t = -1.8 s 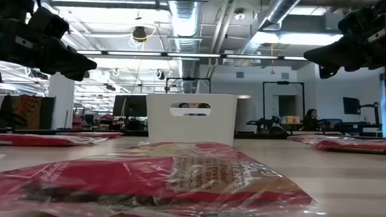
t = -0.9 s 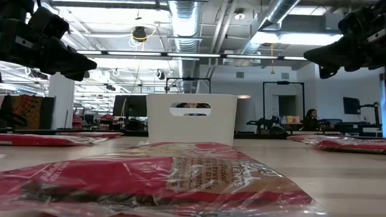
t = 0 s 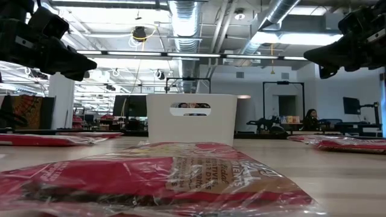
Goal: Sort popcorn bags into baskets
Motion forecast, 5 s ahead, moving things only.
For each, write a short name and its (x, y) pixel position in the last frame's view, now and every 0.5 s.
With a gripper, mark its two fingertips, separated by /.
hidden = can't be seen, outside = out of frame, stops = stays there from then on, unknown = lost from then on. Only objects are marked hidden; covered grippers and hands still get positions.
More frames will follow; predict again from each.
red popcorn bag: (316, 139) (316, 139) (316, 139) (316, 139) (316, 139) (316, 139) (316, 139) (316, 139) (307, 132) (264, 105) (227, 80)
robot's left gripper: (95, 65)/(95, 65) (97, 61)/(97, 61) (106, 64)/(106, 64) (100, 62)/(104, 62) (102, 67)/(106, 65) (100, 72)/(105, 71) (92, 74)/(99, 72) (92, 71)/(99, 69) (97, 84)/(103, 80) (107, 78)/(111, 72) (127, 71)/(132, 58)
robot's right gripper: (305, 53)/(303, 55) (303, 27)/(301, 30) (288, 66)/(289, 70) (285, 56)/(289, 65) (286, 68)/(292, 74) (282, 71)/(289, 77) (299, 108)/(312, 110) (306, 137)/(320, 135) (309, 145)/(313, 144) (266, 111)/(266, 111) (226, 61)/(226, 61)

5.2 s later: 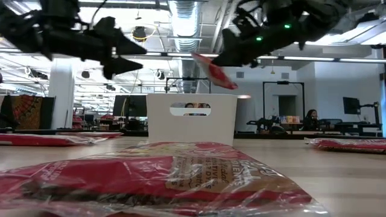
red popcorn bag: (214, 71) (188, 66) (190, 66) (189, 62) (185, 46) (182, 35) (182, 28) (192, 46) (204, 69) (210, 84) (215, 93)
robot's left gripper: (143, 66)/(146, 52) (167, 63)/(172, 50) (169, 66)/(173, 59) (172, 56)/(172, 56) (167, 37)/(167, 36) (165, 31)/(165, 30) (165, 31)/(165, 30) (159, 80)/(161, 73) (160, 82)/(163, 74) stops
robot's right gripper: (212, 62)/(212, 62) (185, 60)/(185, 60) (182, 56)/(182, 56) (190, 43)/(194, 42) (227, 28)/(223, 22) (208, 38)/(201, 25) (194, 36)/(190, 24) (202, 40)/(202, 40) (219, 63)/(219, 63) (226, 78)/(226, 78) (233, 86)/(233, 86)

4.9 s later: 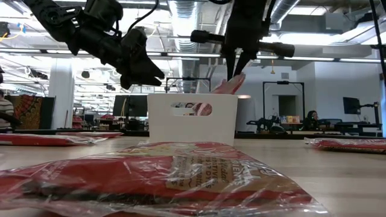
red popcorn bag: (215, 98) (215, 64) (213, 72) (218, 87) (224, 102) (226, 107) (231, 110) stops
robot's left gripper: (160, 84)/(163, 77) (160, 84)/(163, 77) (160, 83)/(163, 77) (160, 84)/(163, 77) (160, 84)/(163, 77) (160, 84)/(163, 77) (160, 84)/(163, 77) (160, 84)/(163, 77) (160, 85)/(163, 78) (147, 100)/(151, 96) (148, 99)/(152, 96)
robot's right gripper: (232, 88)/(232, 88) (229, 65)/(228, 65) (221, 67)/(221, 66) (220, 80)/(220, 80) (227, 96)/(227, 96) (229, 99)/(228, 99) (235, 99)/(229, 98) (239, 82)/(231, 81) (214, 68)/(214, 69) (217, 112)/(219, 115) (221, 135)/(225, 139)

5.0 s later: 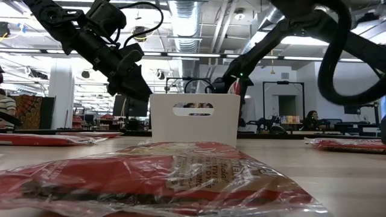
red popcorn bag: hidden hidden (227, 131) (228, 137) (228, 137) (229, 125) (210, 77) (188, 46) (182, 42) (180, 40) (168, 20)
robot's left gripper: (147, 99)/(152, 96) (147, 99)/(151, 96) (144, 103)/(148, 100) (143, 104)/(148, 101) (142, 105)/(147, 102) (142, 105)/(146, 102) (158, 84)/(163, 79) (169, 64)/(173, 53) (171, 56)/(174, 47) (171, 47)/(171, 46) (156, 24)/(156, 23)
robot's right gripper: (221, 135)/(225, 139) (224, 140)/(225, 140) (252, 127)/(253, 128) (223, 116)/(226, 118) (231, 137)/(233, 140) (238, 127)/(238, 127) (222, 71)/(222, 71) (202, 47)/(202, 47) (194, 42)/(194, 42) (205, 30)/(204, 32) (216, 24)/(205, 11)

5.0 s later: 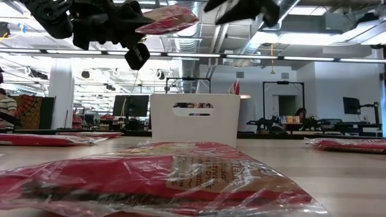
red popcorn bag: (168, 20) (159, 19) (160, 19) (156, 16) (156, 18) (153, 14) (155, 11) (157, 11) (177, 25) (196, 45) (207, 75)
robot's left gripper: (156, 24)/(156, 23) (151, 22)/(151, 21) (152, 22)/(152, 22) (149, 19)/(149, 18) (149, 19)/(148, 18) (146, 15)/(146, 14) (149, 13)/(148, 12) (149, 13)/(148, 12) (157, 36)/(154, 26) (150, 88)/(152, 79) (152, 87)/(153, 79)
robot's right gripper: (216, 24)/(205, 11) (195, 27)/(189, 17) (194, 8)/outside (185, 15)/outside (179, 18)/(173, 8) (191, 17)/outside (182, 12)/outside (178, 12)/(173, 1) (182, 20)/(181, 18) (207, 27)/(206, 26) (213, 68)/(212, 68)

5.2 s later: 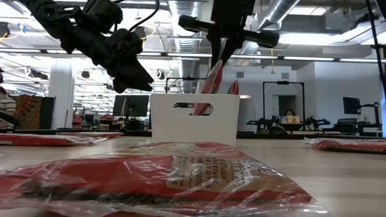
red popcorn bag: (207, 89) (207, 88) (215, 89) (213, 101) (214, 104) (214, 105) (213, 106) (213, 107) (214, 110) (215, 111) (216, 112)
robot's right gripper: (216, 78)/(215, 78) (215, 75)/(215, 75) (217, 75)/(217, 75) (215, 91)/(214, 91) (219, 93)/(216, 92) (219, 93)/(213, 92) (221, 93)/(215, 92) (221, 93)/(215, 92) (223, 94)/(208, 92) (228, 88)/(212, 86) (185, 79)/(177, 76)

